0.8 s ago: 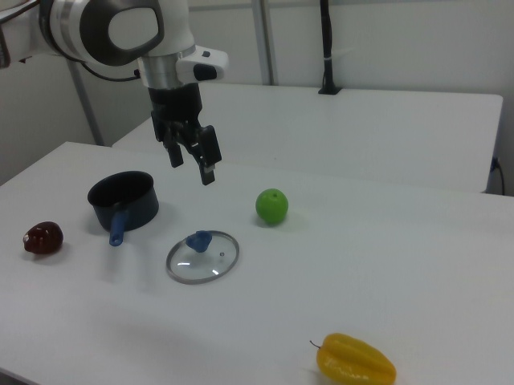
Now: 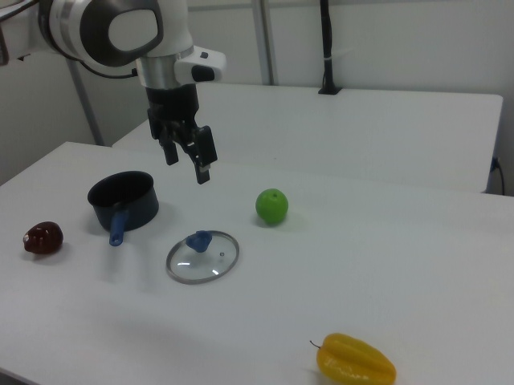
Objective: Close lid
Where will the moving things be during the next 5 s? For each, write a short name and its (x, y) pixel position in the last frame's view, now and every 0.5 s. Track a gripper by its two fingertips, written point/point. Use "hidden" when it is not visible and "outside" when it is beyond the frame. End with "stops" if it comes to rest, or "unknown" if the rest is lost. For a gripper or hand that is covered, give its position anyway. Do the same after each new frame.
glass lid with blue knob: (202, 256) (202, 256) (202, 256) (202, 256) (202, 256) (203, 255) (204, 247) (186, 217) (162, 196) (138, 193) (115, 189)
gripper: (205, 180)/(176, 163) (176, 171)/(155, 152) (184, 202)/(166, 184) (207, 241)/(186, 224) (211, 246)/(191, 230) (211, 251)/(192, 238) (210, 246)/(196, 236) (204, 206)/(190, 197) (148, 183)/(137, 175) (116, 183)/(106, 175) (114, 182)/(105, 173)

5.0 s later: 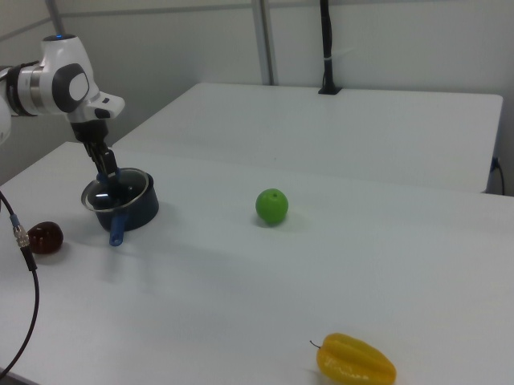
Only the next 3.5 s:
dark saucepan with blue handle: (123, 204) (123, 204) (121, 205) (119, 206) (116, 208) (115, 211) stops

